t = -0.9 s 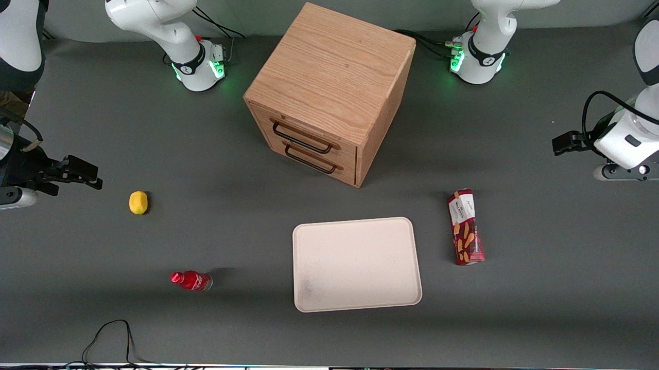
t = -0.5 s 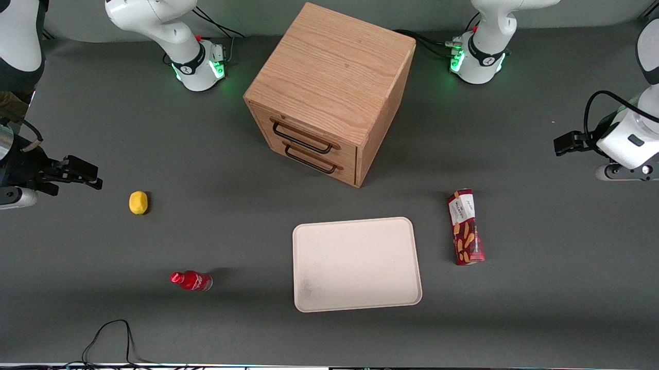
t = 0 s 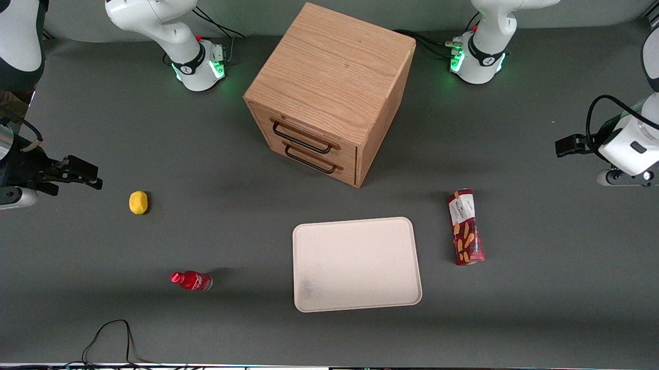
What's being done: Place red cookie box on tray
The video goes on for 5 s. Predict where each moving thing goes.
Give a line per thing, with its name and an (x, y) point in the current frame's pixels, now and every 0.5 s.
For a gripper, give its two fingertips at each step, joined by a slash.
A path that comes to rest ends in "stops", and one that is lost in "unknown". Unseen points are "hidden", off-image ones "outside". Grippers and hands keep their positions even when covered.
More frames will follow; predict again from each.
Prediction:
gripper: (558, 154)/(601, 153) (558, 155)/(601, 154) (557, 155)/(601, 155) (554, 158)/(598, 159) (514, 171)/(558, 170) (504, 177)/(547, 175) (480, 219)/(515, 216) (460, 231)/(490, 229) (451, 231)/(479, 229) (456, 231)/(471, 230) (462, 231)/(464, 231)

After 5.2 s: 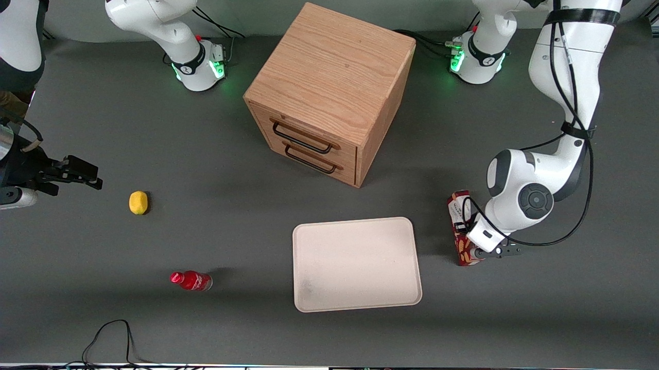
red cookie box: (464, 228) (504, 201) (514, 200) (470, 249) (411, 260) (408, 266) stops
gripper: (462, 232)/(464, 231) (494, 214)/(496, 214) (524, 192)/(526, 192) (469, 252)/(471, 252) (410, 263)/(412, 263) (405, 271)/(407, 270) (407, 270)/(409, 269) (398, 270)/(420, 267) (407, 262)/(437, 258) (464, 239)/(502, 234) (516, 191)/(556, 187)

